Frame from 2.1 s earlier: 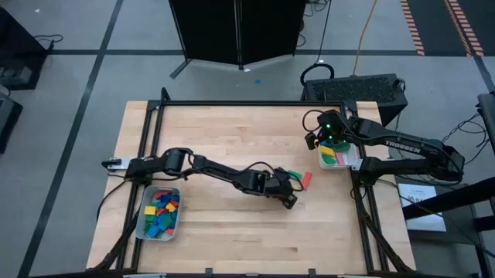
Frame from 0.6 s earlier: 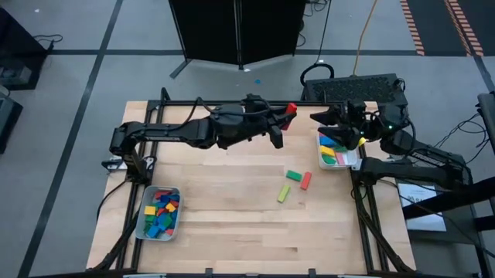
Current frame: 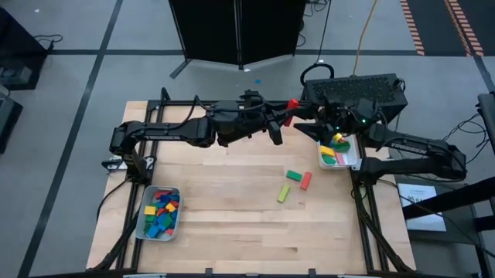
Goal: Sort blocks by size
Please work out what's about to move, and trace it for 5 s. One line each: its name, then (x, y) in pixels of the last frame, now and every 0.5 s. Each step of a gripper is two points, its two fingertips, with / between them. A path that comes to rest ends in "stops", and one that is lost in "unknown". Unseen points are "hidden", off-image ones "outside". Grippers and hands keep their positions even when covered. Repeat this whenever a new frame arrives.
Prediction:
red block: (290, 113) (290, 110) (290, 110) (291, 110) (288, 108) (323, 108) hidden hidden hidden hidden (332, 136)
robot's left gripper: (293, 105)/(296, 108) (293, 102)/(296, 106) (294, 104)/(297, 107) (294, 105)/(297, 108) (291, 101)/(300, 112) (272, 88)/(288, 102) (275, 113)/(290, 127) (294, 155)/(298, 173) (297, 166)/(296, 184) (293, 168)/(292, 181) (287, 174)/(287, 179)
robot's right gripper: (294, 124)/(289, 111) (286, 123)/(279, 108) (284, 120)/(279, 108) (282, 116)/(281, 113) (281, 114)/(280, 110) (314, 111)/(318, 111) (337, 132)/(346, 130) (333, 132)/(345, 129) (332, 132)/(344, 128) stops

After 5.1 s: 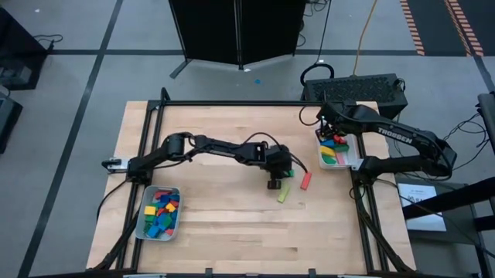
dark green block: (287, 172) (282, 135) (280, 117) (278, 124) (279, 126) (280, 128) hidden hidden (336, 151) stops
robot's left gripper: (285, 171)/(284, 176) (280, 130)/(281, 136) (277, 114)/(279, 120) (277, 120)/(279, 127) (278, 122)/(279, 129) (279, 125)/(279, 127) (272, 127)/(273, 130) (278, 136)/(280, 145) (293, 162)/(296, 174) (306, 173)/(307, 186) (310, 176)/(311, 188)
robot's right gripper: (330, 131)/(341, 126) (309, 111)/(317, 109) (301, 108)/(302, 107) (283, 121)/(285, 120) (280, 123)/(282, 122) (280, 123)/(281, 123) (301, 134)/(303, 133) (336, 133)/(338, 133) (335, 135)/(346, 132) stops

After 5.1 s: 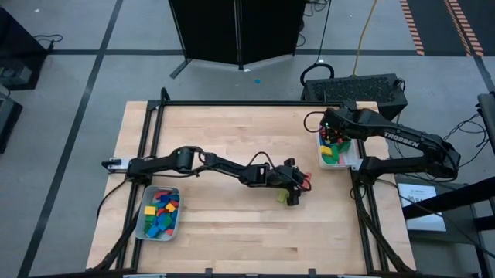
orange-red block: (306, 181) hidden hidden (271, 170) (270, 170) (269, 170) (272, 162) (275, 152) (284, 132) (293, 109) (299, 100)
robot's left gripper: (308, 177)/(310, 189) (310, 177)/(312, 189) (279, 167)/(284, 178) (270, 155)/(277, 165) (262, 158)/(272, 163) (262, 165)/(272, 170) (265, 164)/(269, 166) (272, 154)/(276, 156) (270, 110)/(273, 112) (290, 85)/(293, 87) (301, 95)/(304, 98)
robot's right gripper: (334, 134)/(347, 131) (334, 134)/(346, 130) (330, 132)/(342, 128) (329, 132)/(342, 128) (327, 130)/(339, 126) (326, 129)/(338, 126) (325, 129)/(336, 124) (319, 125)/(331, 121) (314, 108)/(325, 104) (310, 110)/(309, 100) (299, 117)/(297, 106)

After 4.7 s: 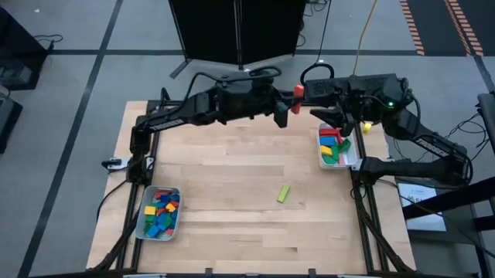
orange-red block: (297, 100) (300, 101) (302, 102) (302, 106) (302, 107) (304, 106) (316, 109) (333, 143) (340, 156) stops
robot's left gripper: (298, 93)/(300, 96) (301, 95)/(304, 98) (303, 98)/(306, 101) (304, 102)/(306, 105) (304, 105)/(306, 108) (302, 105)/(309, 114) (282, 103)/(296, 117) (279, 137)/(292, 150) (272, 158)/(284, 170) (277, 187)/(290, 197) (275, 193)/(287, 201)
robot's right gripper: (310, 110)/(308, 99) (297, 118)/(293, 107) (291, 118)/(288, 106) (293, 115)/(289, 103) (291, 113)/(290, 109) (291, 112)/(289, 108) (313, 107)/(317, 106) (336, 138)/(341, 136) (331, 141)/(343, 137) stops

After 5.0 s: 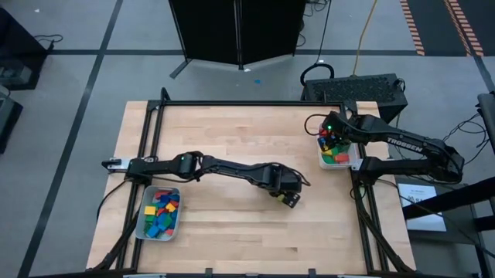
lime green block: (284, 193) hidden hidden hidden (287, 92) (286, 86) (288, 85) (302, 97) (323, 120) (339, 141) (338, 148)
robot's left gripper: (275, 193)/(287, 201) (274, 204)/(277, 207) (278, 163)/(281, 165) (284, 116)/(288, 120) (282, 95)/(286, 98) (283, 91)/(287, 94) (285, 93)/(289, 96) (282, 101)/(283, 102) (202, 72)/(202, 72) (180, 109)/(180, 109) (181, 128)/(181, 128)
robot's right gripper: (328, 140)/(340, 135) (324, 137)/(336, 132) (320, 111)/(332, 106) (311, 88)/(315, 84) (304, 88)/(306, 78) (282, 89)/(284, 79) (281, 83)/(283, 78) (301, 65)/(302, 63) (345, 104)/(347, 104) (337, 125)/(338, 125) (328, 132)/(337, 131)

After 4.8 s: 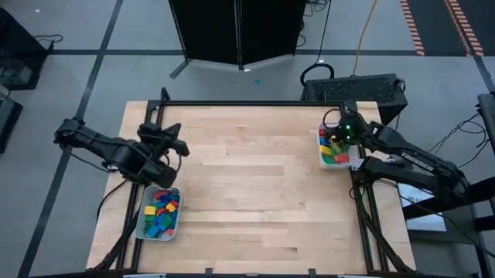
robot's left gripper: (181, 123)/(181, 123) (182, 132)/(182, 132) (156, 114)/(156, 114) (162, 152)/(162, 152) (175, 183)/(175, 183) (174, 178)/(174, 178) (167, 193)/(167, 193) (158, 211)/(158, 211) (158, 201)/(158, 201) (140, 174)/(140, 174) (135, 188)/(135, 188)
robot's right gripper: (331, 131)/(336, 130) (325, 133)/(332, 129) (438, 138)/(439, 125) (453, 160)/(448, 142) (418, 155)/(411, 140) (409, 167)/(399, 151) (428, 172)/(415, 156) (431, 175)/(418, 159) (429, 176)/(415, 161) (438, 158)/(423, 143) (397, 172)/(384, 159)

